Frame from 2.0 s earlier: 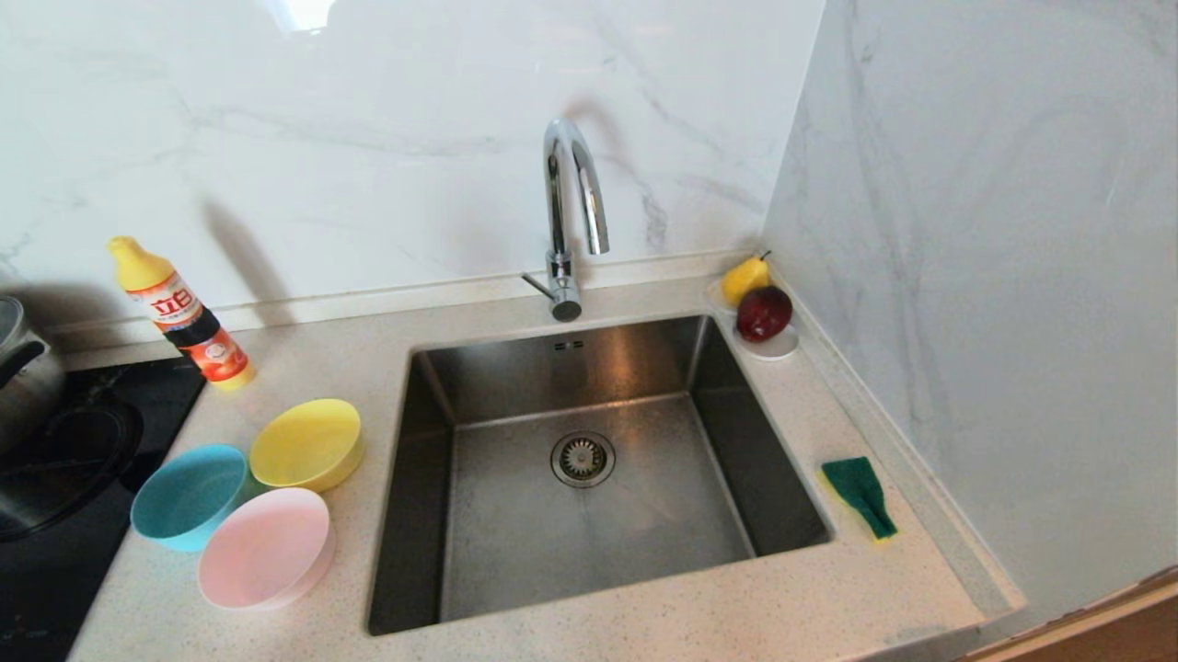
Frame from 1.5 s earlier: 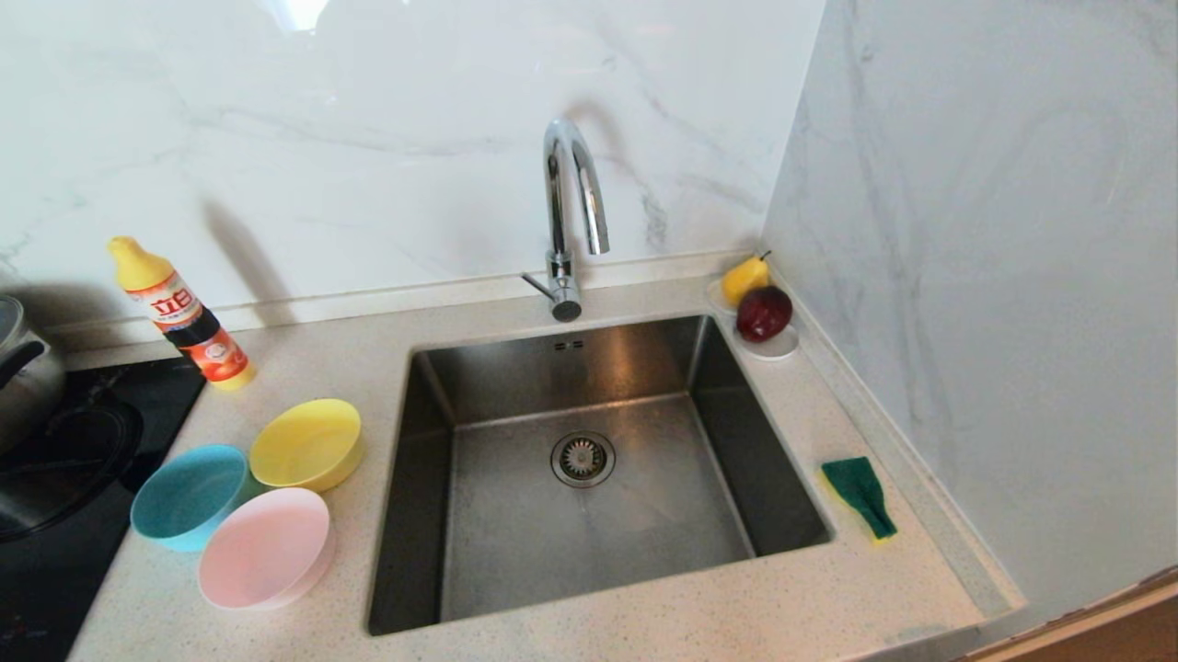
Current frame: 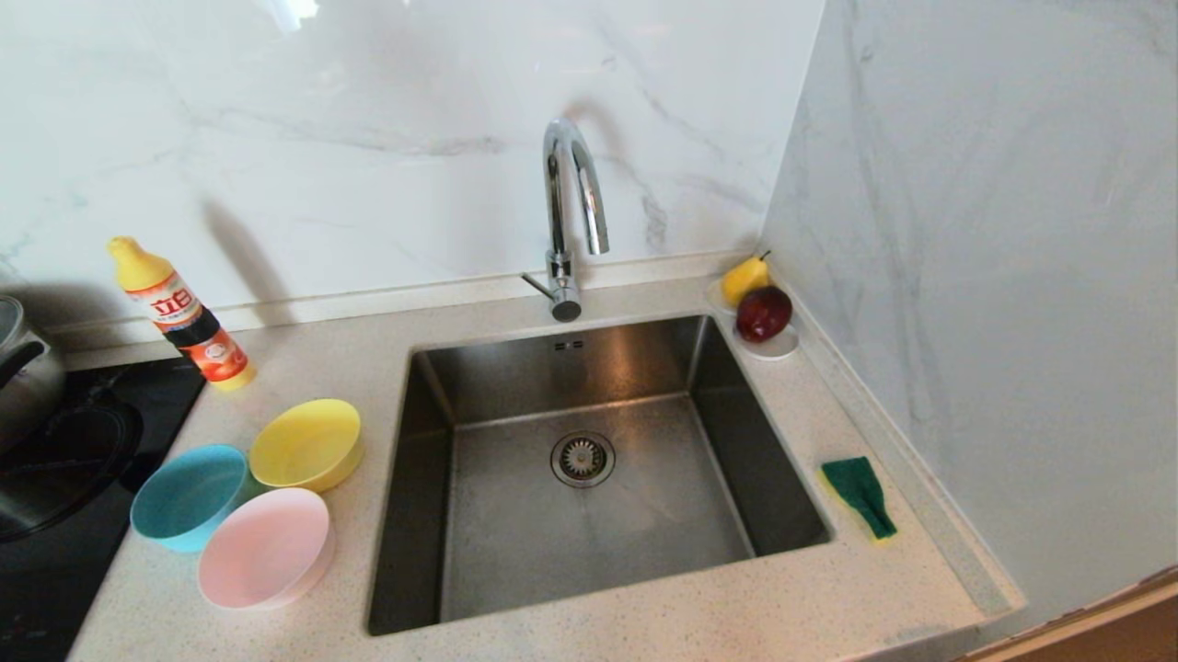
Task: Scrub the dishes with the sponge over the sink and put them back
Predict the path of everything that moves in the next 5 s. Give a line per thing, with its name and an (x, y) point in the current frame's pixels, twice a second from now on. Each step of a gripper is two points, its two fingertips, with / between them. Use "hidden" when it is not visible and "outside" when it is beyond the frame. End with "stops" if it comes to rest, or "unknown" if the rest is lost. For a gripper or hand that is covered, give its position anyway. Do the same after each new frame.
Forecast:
yellow and orange dish soap bottle: (184, 316) (184, 316) (184, 316) (184, 316) (184, 316) (184, 316) (181, 310) (182, 306) (182, 305) (196, 299) (202, 296)
robot's left gripper: outside (87, 262)/(89, 262) (147, 327)/(172, 321) (152, 367)/(218, 342) (146, 372)/(224, 339) (161, 363)/(238, 329) (175, 354)/(250, 322) (179, 346)/(254, 318) (182, 346)/(257, 318) (190, 341)/(247, 320) (204, 333)/(240, 319)

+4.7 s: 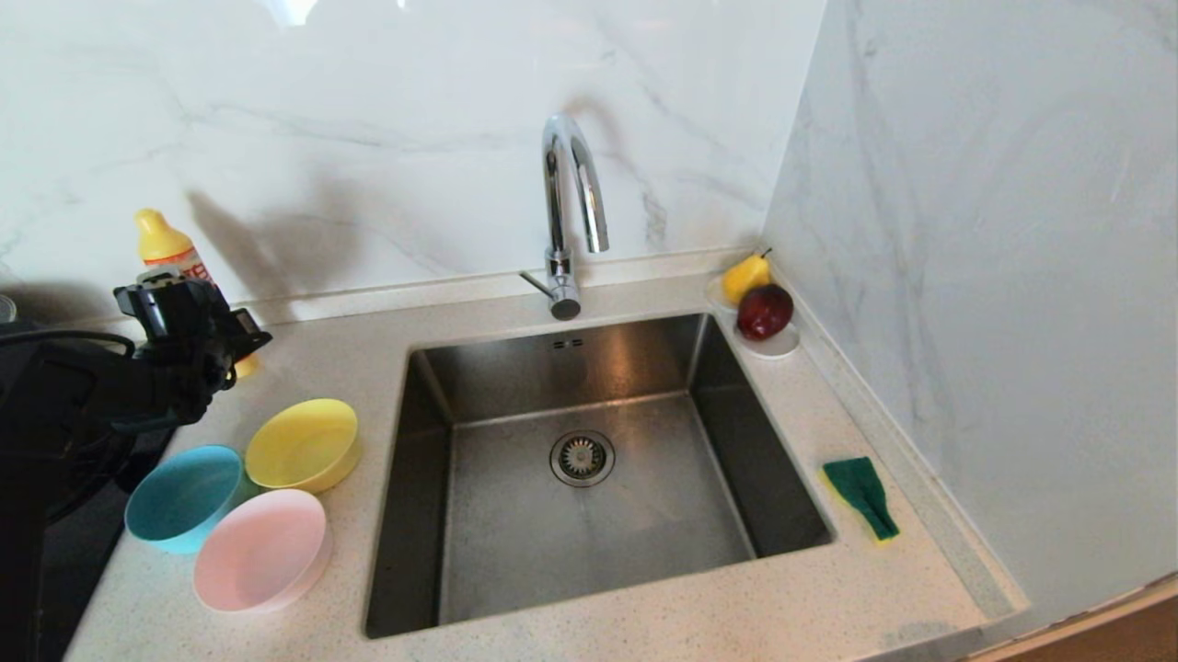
yellow and orange dish soap bottle: (201, 296) (193, 284) (135, 222) (60, 153) (7, 88) (32, 73) (60, 86) (87, 95) (233, 84) (407, 60) (597, 56)
robot's left gripper: (197, 335)/(239, 319) (200, 328)/(238, 315) (147, 268)/(190, 253) (54, 204)/(110, 187) outside/(53, 75) (24, 38)/(107, 34) (69, 53)/(155, 67) (141, 85)/(221, 131) (290, 110)/(360, 166) (422, 95)/(489, 149) (559, 110)/(626, 163)

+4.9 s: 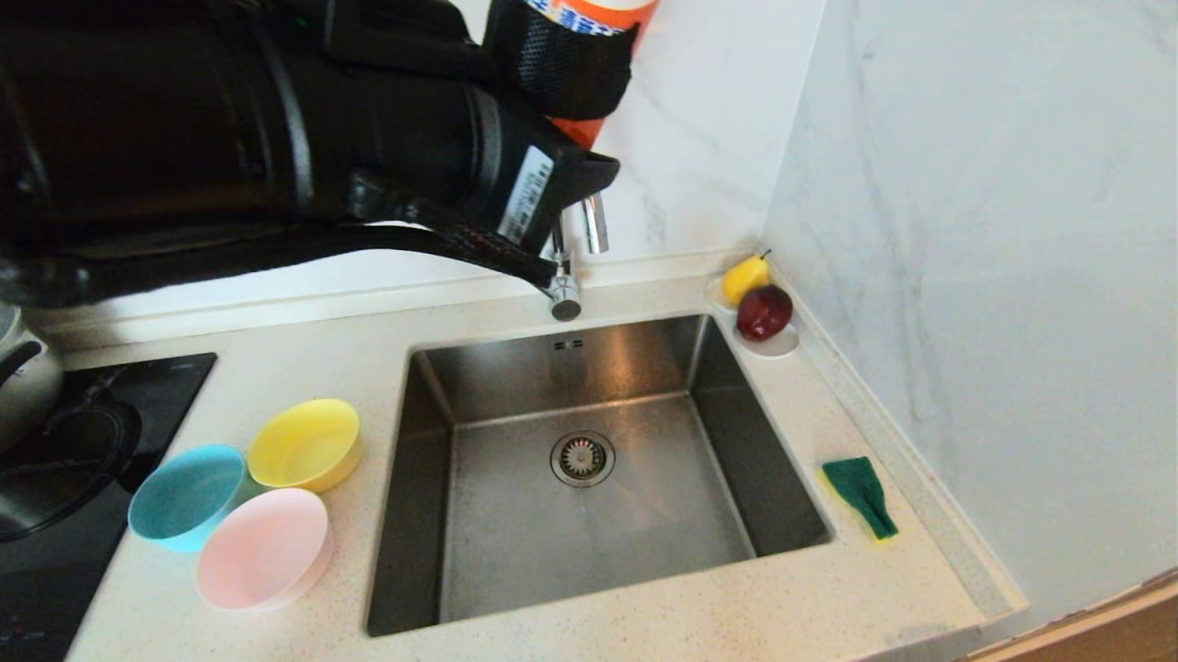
yellow and orange dish soap bottle: (572, 46) (751, 125) (861, 199) (852, 302) (841, 383) (791, 428) (791, 452) (787, 473) (779, 485) stops
robot's left gripper: (540, 105)/(607, 159) (645, 188)/(705, 243) (698, 259)/(751, 315) (718, 332)/(760, 386) (721, 376)/(750, 431) (690, 411)/(712, 462) (699, 427)/(714, 478) (693, 442)/(701, 492) (690, 448)/(695, 496) (692, 457)/(693, 504) (700, 452)/(695, 498)

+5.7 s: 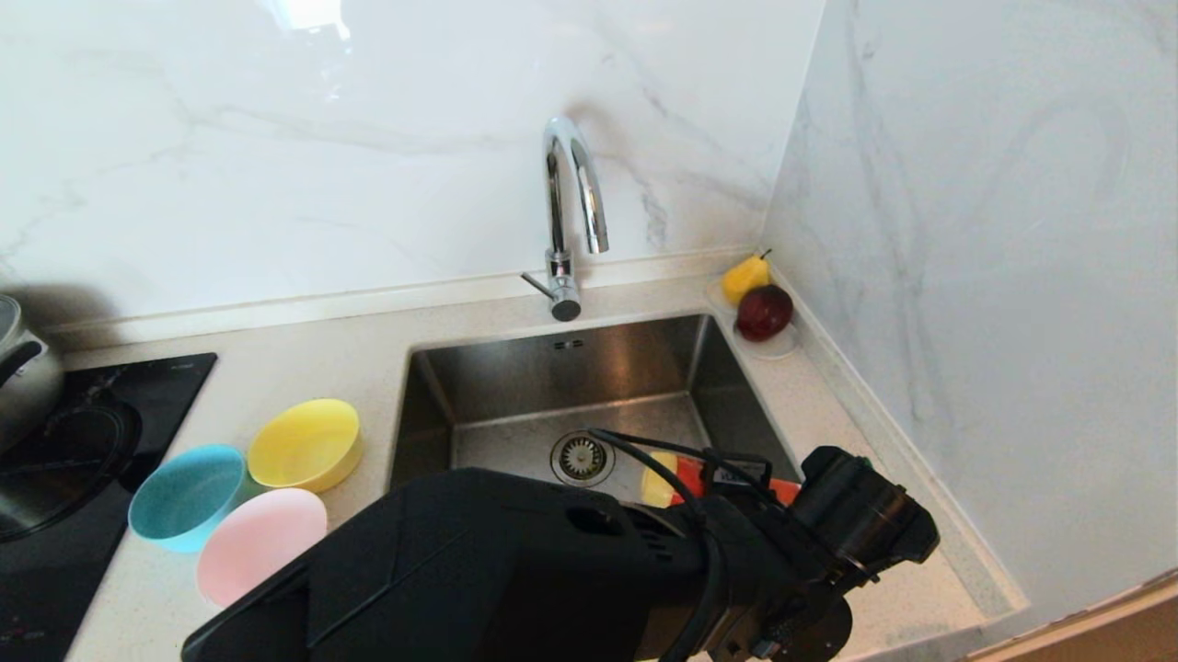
yellow and orange dish soap bottle: (777, 495) (775, 493) (778, 496) (780, 482) (768, 477) (762, 478) stops
robot's left gripper: (708, 451)/(700, 495) (704, 447)/(694, 490) (709, 450)/(699, 492) (717, 436)/(712, 476) (700, 433)/(695, 472) (697, 437)/(693, 476) (705, 427)/(704, 465) (697, 428)/(695, 464) stops

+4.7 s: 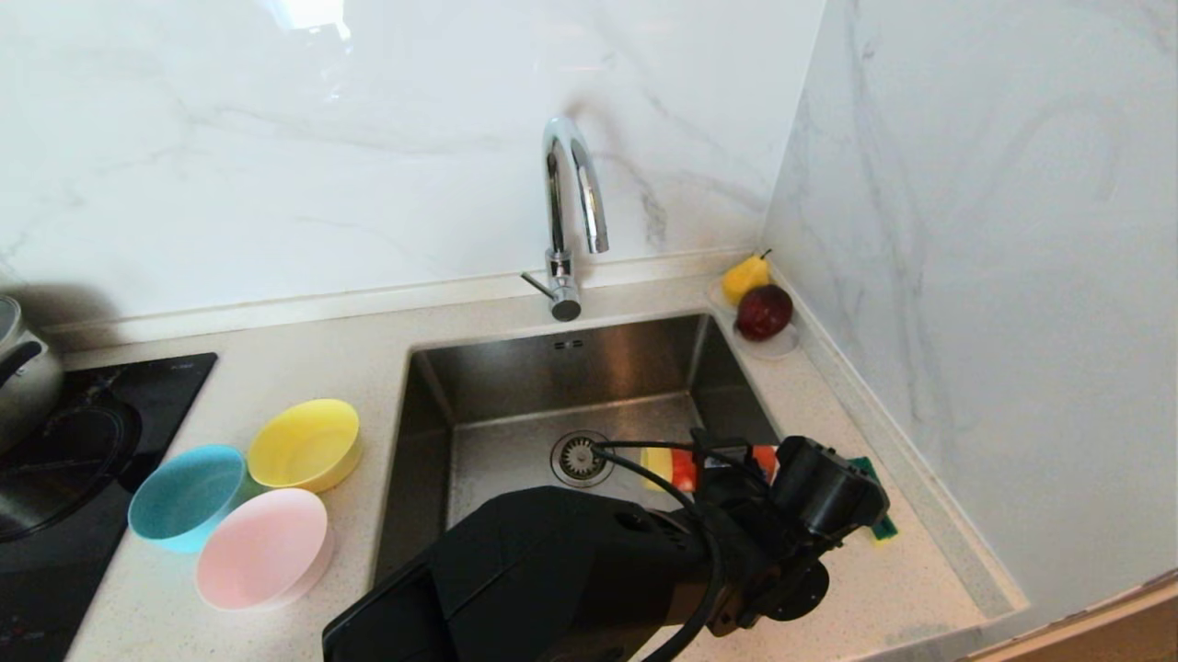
yellow and orange dish soap bottle: (758, 473) (758, 470) (759, 464) (760, 457) (762, 451) (780, 410) (805, 357) (828, 307) hidden hidden (543, 15)
robot's left gripper: (694, 431)/(692, 468) (694, 428)/(692, 465) (695, 430)/(691, 466) (695, 431)/(691, 468) (700, 421)/(700, 458) (704, 404)/(713, 439) (707, 372)/(727, 405) (741, 307)/(777, 339) (772, 203)/(825, 235) (736, 47)/(810, 76) outside

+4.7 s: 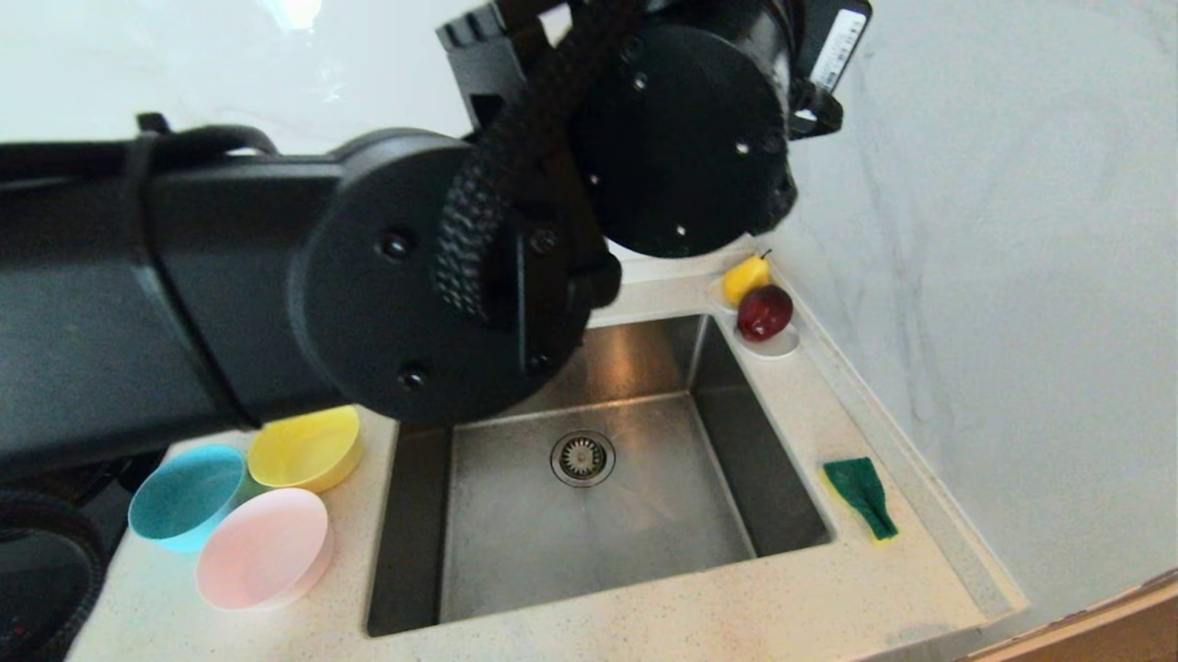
yellow and orange dish soap bottle: hidden (529, 14) (322, 11) (161, 44) (70, 87) (83, 144) (96, 201) (121, 248) (156, 285) (176, 302) (188, 313)
robot's left gripper: outside/(771, 16) outside outside outside (19, 129)/(88, 114) (14, 211)/(77, 193) (78, 266)/(130, 248) (112, 290)/(158, 271) (141, 326)/(183, 307) (167, 347)/(206, 327) (176, 356)/(214, 336)

